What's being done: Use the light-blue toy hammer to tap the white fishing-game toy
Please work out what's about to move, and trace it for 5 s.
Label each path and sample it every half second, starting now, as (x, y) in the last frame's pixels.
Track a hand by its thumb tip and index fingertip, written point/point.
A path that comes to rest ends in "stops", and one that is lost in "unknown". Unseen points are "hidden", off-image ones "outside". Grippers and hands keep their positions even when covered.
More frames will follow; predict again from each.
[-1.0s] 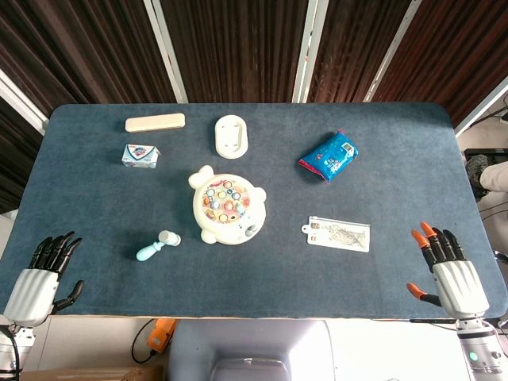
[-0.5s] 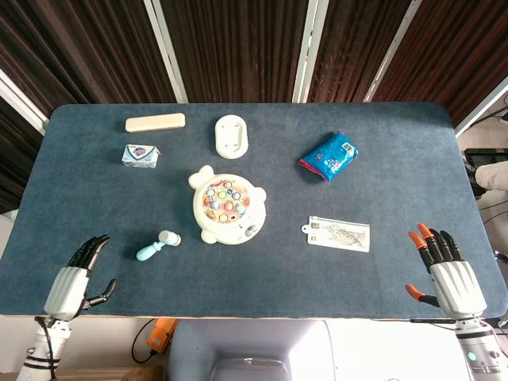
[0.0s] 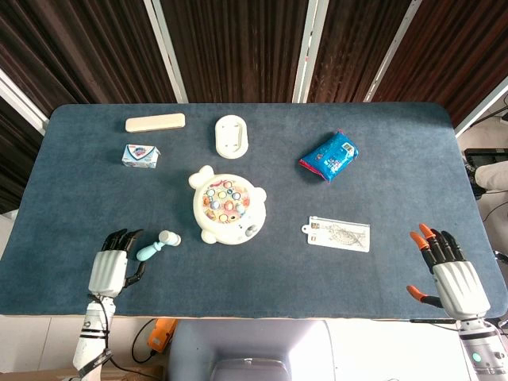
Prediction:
light-blue toy hammer: (159, 244) (159, 244) (159, 244) (159, 244) (159, 245) (160, 245) (160, 243) (160, 240) (167, 230) (194, 213) (202, 203)
left robot hand: (143, 263)/(142, 230) (153, 258)/(152, 230) (160, 252)/(160, 227) (161, 249)/(161, 227) (163, 247)/(163, 227) (165, 246)/(164, 227) (165, 243)/(165, 227) (167, 241)/(164, 225) (172, 231)/(171, 215) (198, 215)/(198, 196) (206, 206)/(205, 187)

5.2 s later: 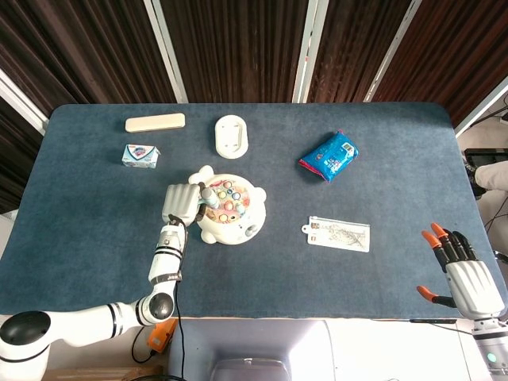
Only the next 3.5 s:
light-blue toy hammer: (201, 202) (205, 202) (211, 206) (216, 207) (176, 217) (158, 231) (157, 237) (156, 237)
left robot hand: (204, 204)/(203, 185) (210, 206)/(209, 187) (215, 210)/(214, 190) (220, 210)/(220, 191) (181, 220)/(180, 202) (162, 234)/(162, 215) (160, 241)/(162, 216) (158, 242)/(163, 209)

